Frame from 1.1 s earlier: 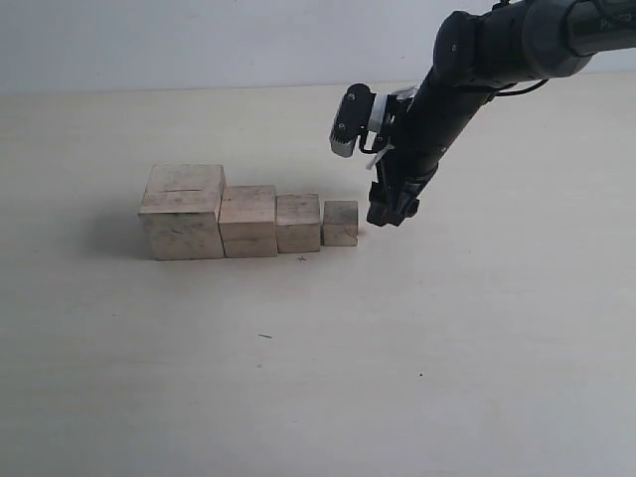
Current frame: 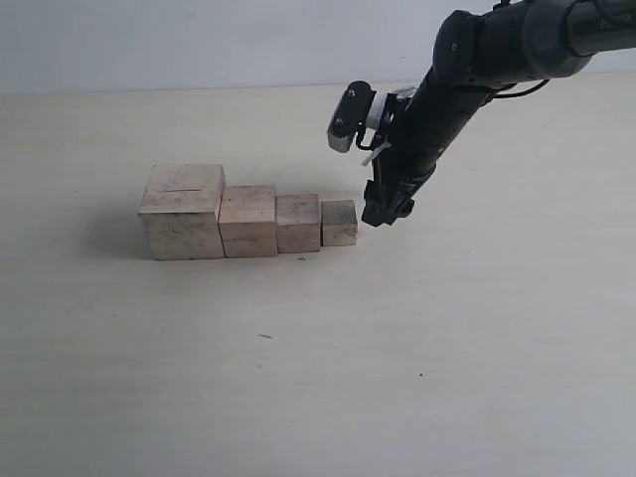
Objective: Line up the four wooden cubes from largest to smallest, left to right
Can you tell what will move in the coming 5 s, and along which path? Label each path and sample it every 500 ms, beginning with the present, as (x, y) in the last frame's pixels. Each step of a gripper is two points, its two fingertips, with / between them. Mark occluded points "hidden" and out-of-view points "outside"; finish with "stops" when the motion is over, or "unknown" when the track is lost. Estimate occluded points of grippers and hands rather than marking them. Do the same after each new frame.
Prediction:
robot's right gripper: (369, 222)/(384, 181) (357, 226)/(373, 185) (394, 223)/(419, 200) (387, 211)/(387, 211) (441, 178)/(442, 178) (480, 93)/(481, 93) outside outside outside outside outside

